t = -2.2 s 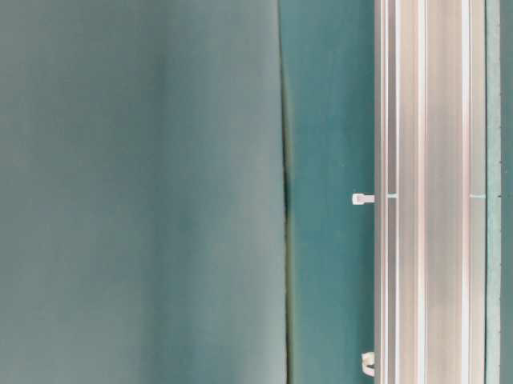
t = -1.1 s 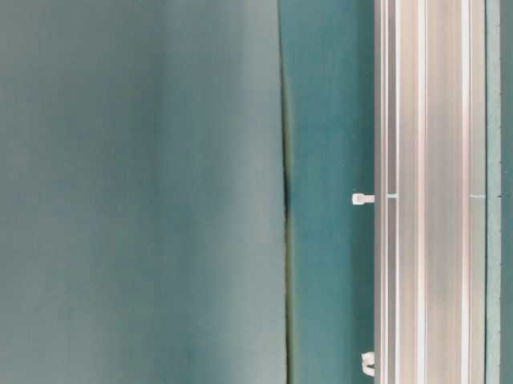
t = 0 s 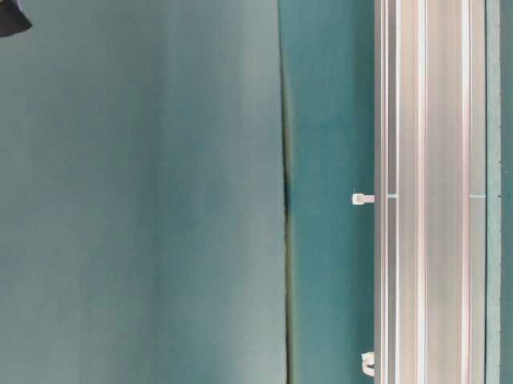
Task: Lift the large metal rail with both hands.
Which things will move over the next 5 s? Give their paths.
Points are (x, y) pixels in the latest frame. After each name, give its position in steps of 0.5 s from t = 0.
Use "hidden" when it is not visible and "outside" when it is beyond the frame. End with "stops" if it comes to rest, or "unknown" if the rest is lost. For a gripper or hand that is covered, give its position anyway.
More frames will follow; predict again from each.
large metal rail: (430, 196) (430, 196) (430, 196) (430, 196) (430, 196) (430, 196) (430, 196) (430, 196) (348, 204) (251, 210) (115, 202)

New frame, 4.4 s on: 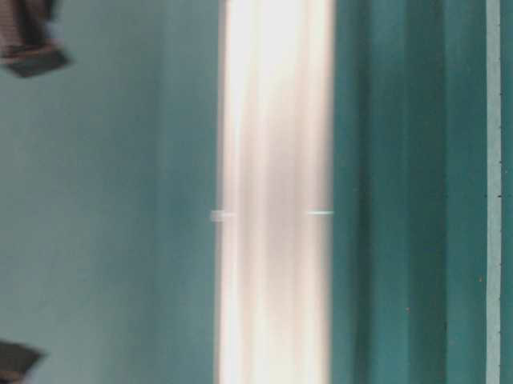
large metal rail: (274, 212) (138, 203) (2, 194) hidden hidden hidden hidden (65, 181) (214, 184) (322, 193) (385, 197)

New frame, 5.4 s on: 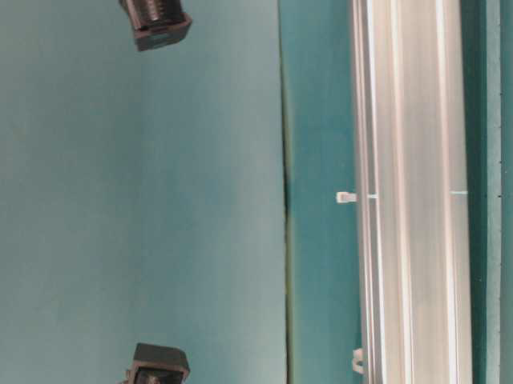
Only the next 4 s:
large metal rail: (413, 194) (425, 195) (430, 196) stops

